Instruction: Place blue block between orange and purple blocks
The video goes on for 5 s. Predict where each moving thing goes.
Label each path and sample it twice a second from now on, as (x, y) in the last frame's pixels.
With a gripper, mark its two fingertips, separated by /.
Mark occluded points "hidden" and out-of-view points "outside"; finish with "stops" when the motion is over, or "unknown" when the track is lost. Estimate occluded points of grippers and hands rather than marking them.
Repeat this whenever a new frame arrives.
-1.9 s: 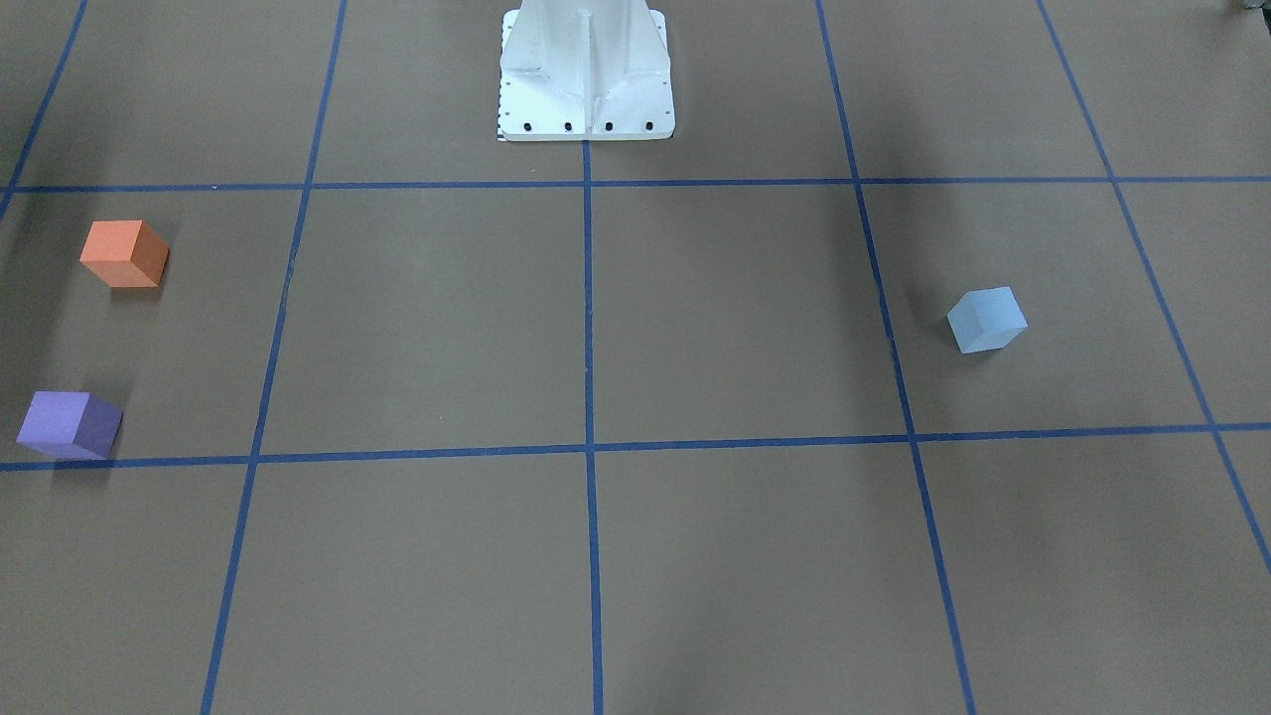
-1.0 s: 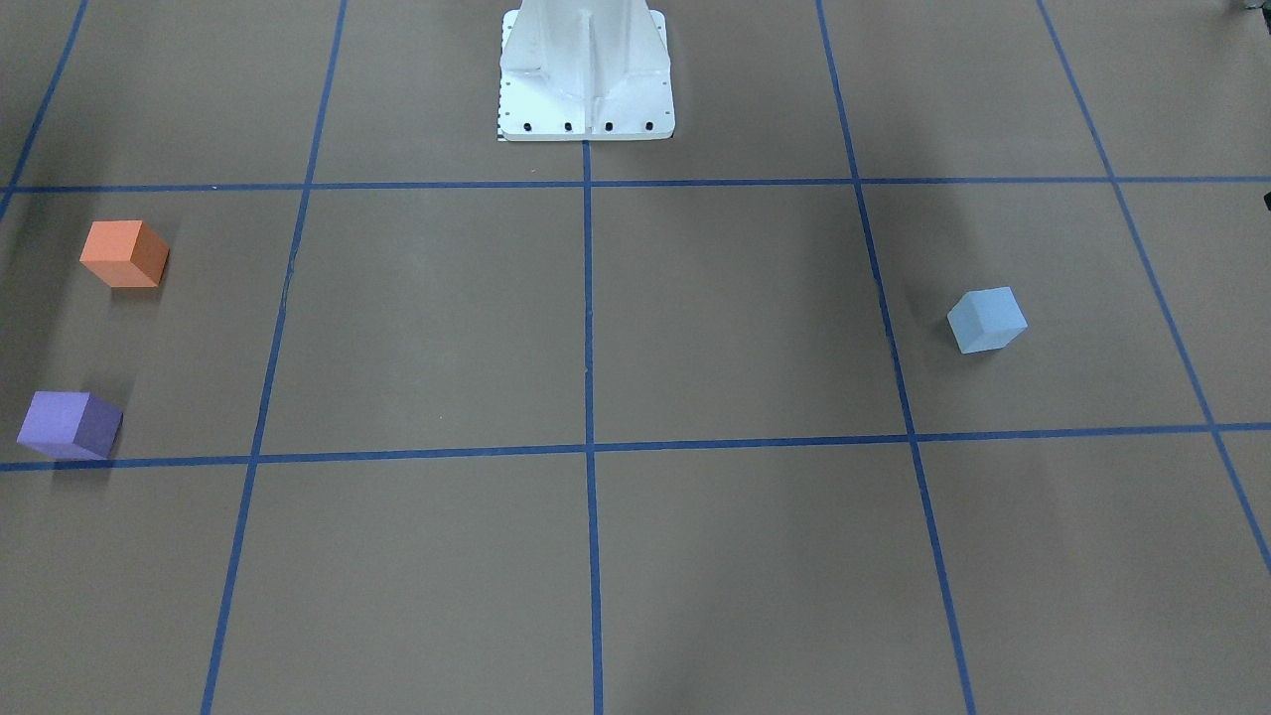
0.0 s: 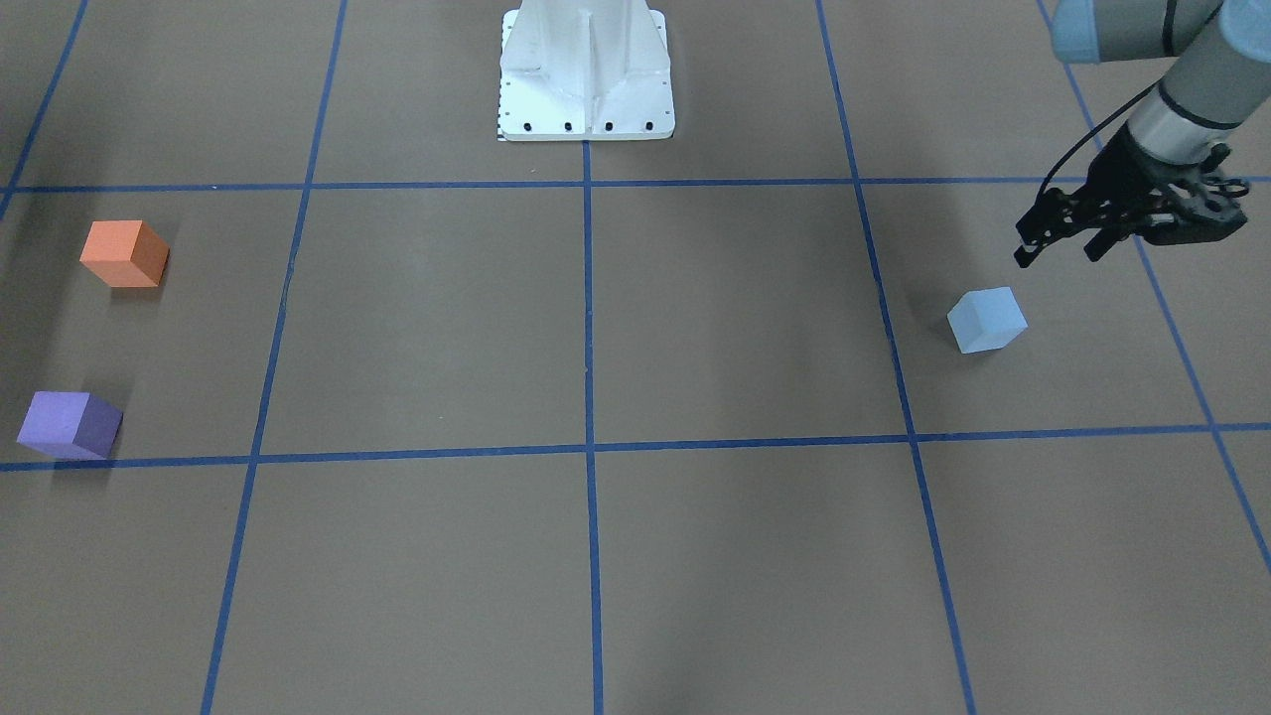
light blue block: (987, 320) (987, 320) (987, 320) (982, 316) (962, 300) (934, 287) (814, 303) (693, 319) (582, 334) stops
robot's left gripper: (1079, 261)/(1012, 266) (1037, 283)/(971, 290) (1027, 307)/(962, 313) (1013, 319)/(949, 325) (1000, 312)/(961, 315) (944, 288)/(902, 292) (728, 292)/(684, 294) (608, 317)/(565, 319) (605, 331)/(565, 332) (616, 329)/(557, 331) (612, 291)/(539, 289)
robot's right gripper: outside outside outside outside outside outside outside outside outside (60, 272)/outside (165, 273)/(78, 285)

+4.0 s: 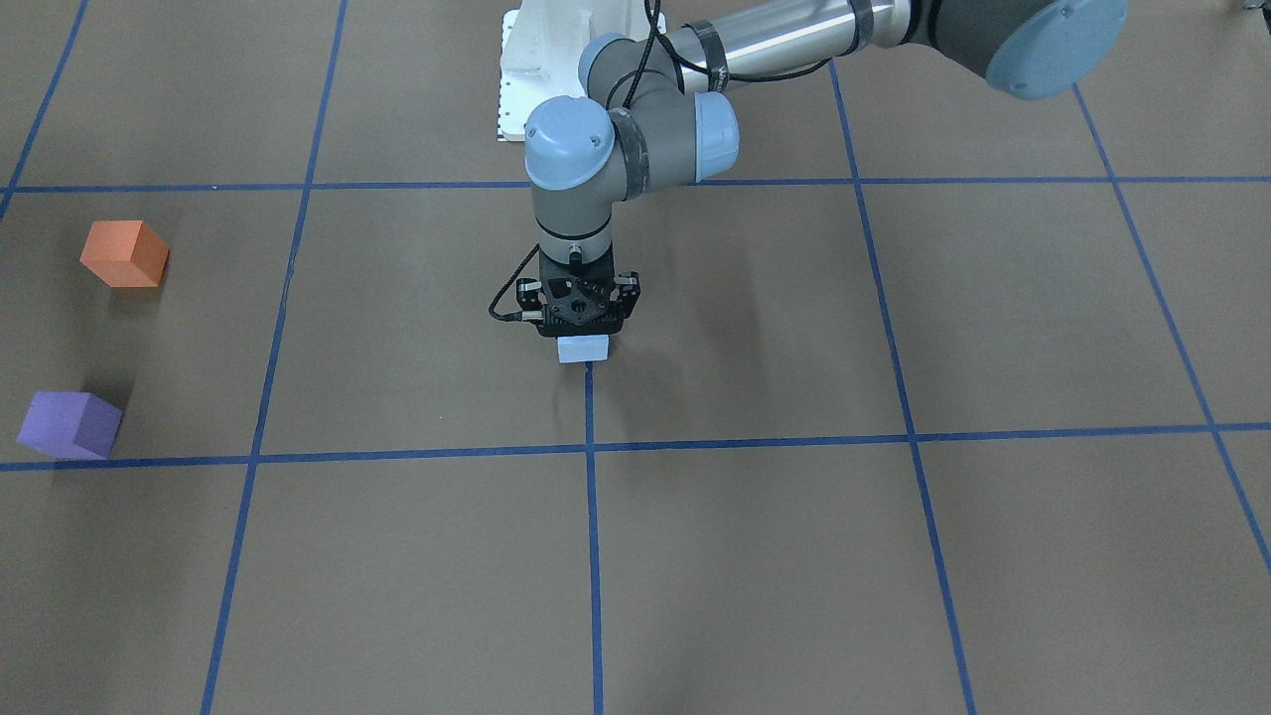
light blue block: (582, 334) (584, 334) (586, 334) (588, 334) (588, 334) (588, 334) (578, 333) (559, 331) (539, 329) (441, 329) (270, 331)
robot's left gripper: (605, 330)/(565, 332) (616, 330)/(559, 331) (609, 293)/(536, 292) (745, 292)/(667, 292) (957, 316)/(874, 311) (1122, 327)/(1031, 317) (1197, 332)/(1101, 321) outside/(1189, 312) outside outside outside
robot's right gripper: outside (55, 272)/outside (153, 273)/(66, 285) (391, 257)/(304, 264) (567, 270)/(489, 274) (607, 305)/(537, 309) (608, 321)/(543, 325) (603, 327)/(563, 330) (600, 323)/(558, 326) (456, 307)/(406, 310) (196, 316)/(139, 322)

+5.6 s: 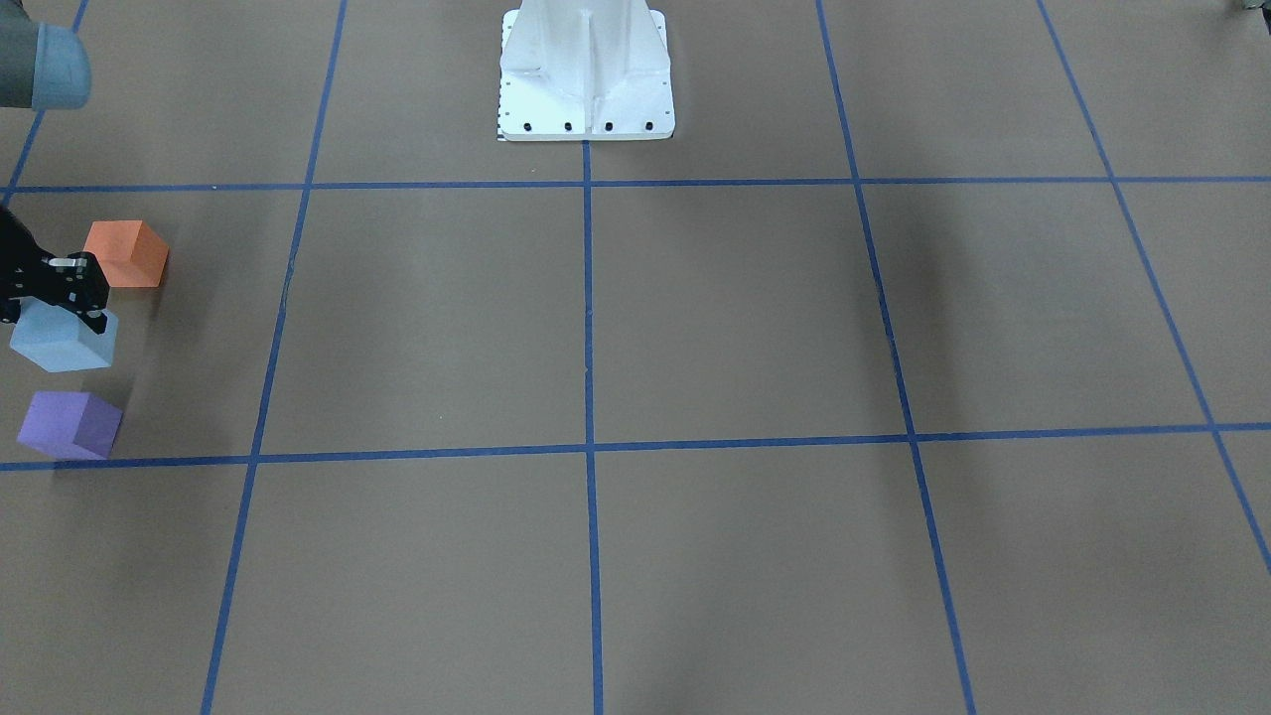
light blue block: (64, 334) (72, 335) (80, 337) (92, 333) stops
robot's right gripper: (98, 321)/(45, 327) (84, 331)/(35, 335) (103, 330)/(57, 332) (122, 322)/(78, 324) (122, 322)/(79, 324) (131, 319)/(63, 322) (121, 304)/(44, 310) outside outside outside outside

